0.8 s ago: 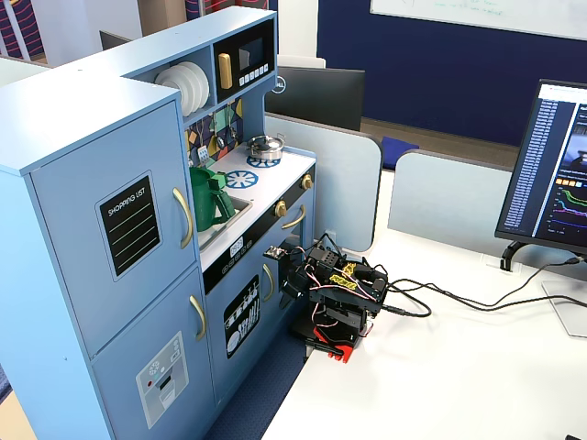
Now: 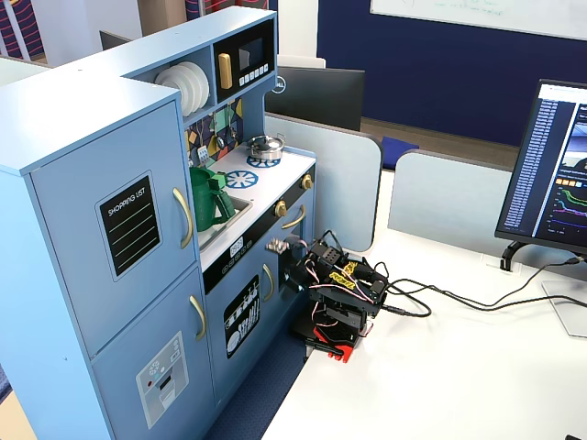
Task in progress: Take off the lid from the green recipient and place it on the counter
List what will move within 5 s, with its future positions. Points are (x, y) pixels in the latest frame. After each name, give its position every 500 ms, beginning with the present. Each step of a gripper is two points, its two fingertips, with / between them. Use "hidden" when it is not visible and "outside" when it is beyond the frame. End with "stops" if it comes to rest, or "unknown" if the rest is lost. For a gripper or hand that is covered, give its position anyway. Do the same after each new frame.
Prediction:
green lid: (201, 178) (201, 178) (201, 178) (201, 178) (201, 178) (201, 178) (199, 170) (231, 157) (252, 157) (253, 174) (253, 183)
black robot gripper: (279, 291)/(282, 289) (254, 255)/(263, 246) (229, 218)/(244, 203) (213, 194)/(231, 177) (210, 190)/(224, 176) (207, 185)/(218, 174) (205, 177)/(215, 166) (237, 163)/(248, 154) (257, 161)/(270, 155) (258, 177)/(271, 171) (255, 184)/(270, 178)

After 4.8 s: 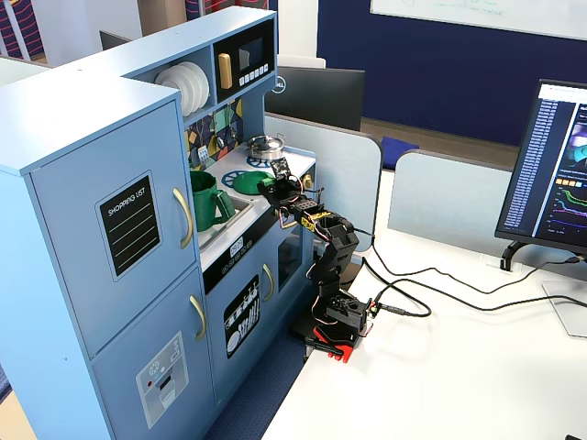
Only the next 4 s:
black robot gripper: (258, 184)/(271, 179) (252, 185)/(270, 177) (246, 185)/(270, 175) (242, 194)/(267, 181) (260, 240)/(272, 232) (266, 283)/(271, 278) (278, 302)/(280, 300) (281, 305)/(283, 303) (282, 305)/(283, 303)

